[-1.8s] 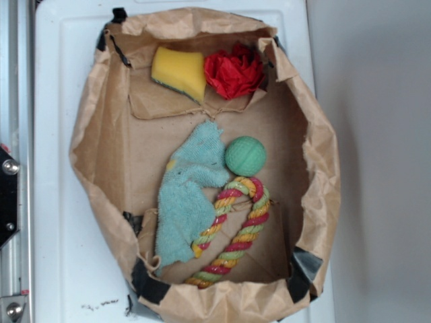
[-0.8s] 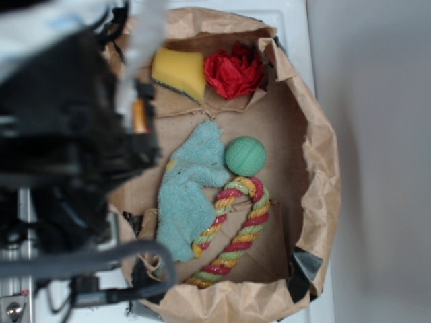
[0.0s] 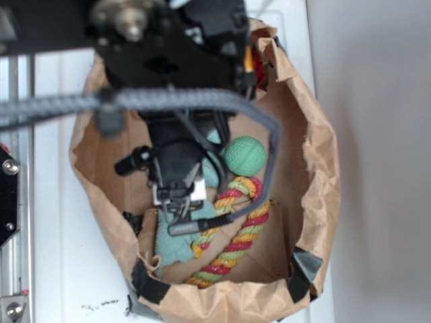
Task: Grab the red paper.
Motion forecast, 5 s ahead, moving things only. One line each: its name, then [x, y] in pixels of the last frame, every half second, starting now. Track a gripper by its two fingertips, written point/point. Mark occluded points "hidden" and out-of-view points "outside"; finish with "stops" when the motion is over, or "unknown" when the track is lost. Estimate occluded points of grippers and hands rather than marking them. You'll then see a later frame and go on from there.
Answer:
black robot gripper: [182, 199]/[182, 128] [215, 188]/[207, 119] [257, 151]/[239, 84] [251, 144]/[235, 78] [244, 137]/[230, 73] [241, 133]/[232, 72] [216, 131]/[207, 67] [212, 127]/[201, 63] [226, 124]/[211, 60] [240, 120]/[220, 58] [242, 120]/[222, 57]

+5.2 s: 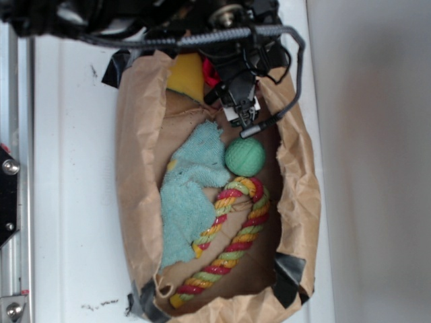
green rubber ball: [245, 156] [245, 156] [245, 156] [246, 156] [249, 156] [255, 153] [257, 152] [248, 156] stops
black robot gripper: [242, 120]/[222, 57] [222, 134]/[204, 70] [202, 140]/[187, 74] [199, 166]/[178, 100] [238, 166]/[217, 102] [263, 160]/[239, 100] [267, 157]/[242, 98] [244, 166]/[226, 103] [249, 140]/[228, 77] [249, 133]/[226, 73] [247, 133]/[226, 74]

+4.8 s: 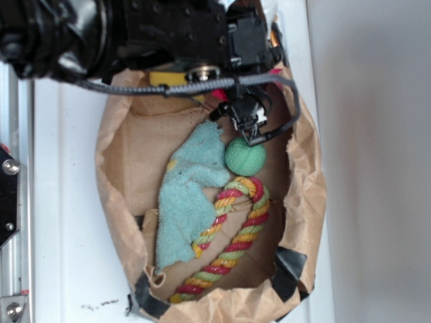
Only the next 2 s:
red crumpled paper: [234, 74] hidden hidden [205, 95] [189, 106]
green rubber ball: [245, 156] [244, 154] [243, 152] [234, 160] [250, 153]
yellow sponge: [177, 73] [177, 73] [177, 75] [167, 83] [165, 82]
black robot gripper: [248, 132]/[226, 73] [246, 134]/[226, 77] [245, 135]/[226, 80] [227, 144]/[216, 96] [210, 165]/[206, 129]

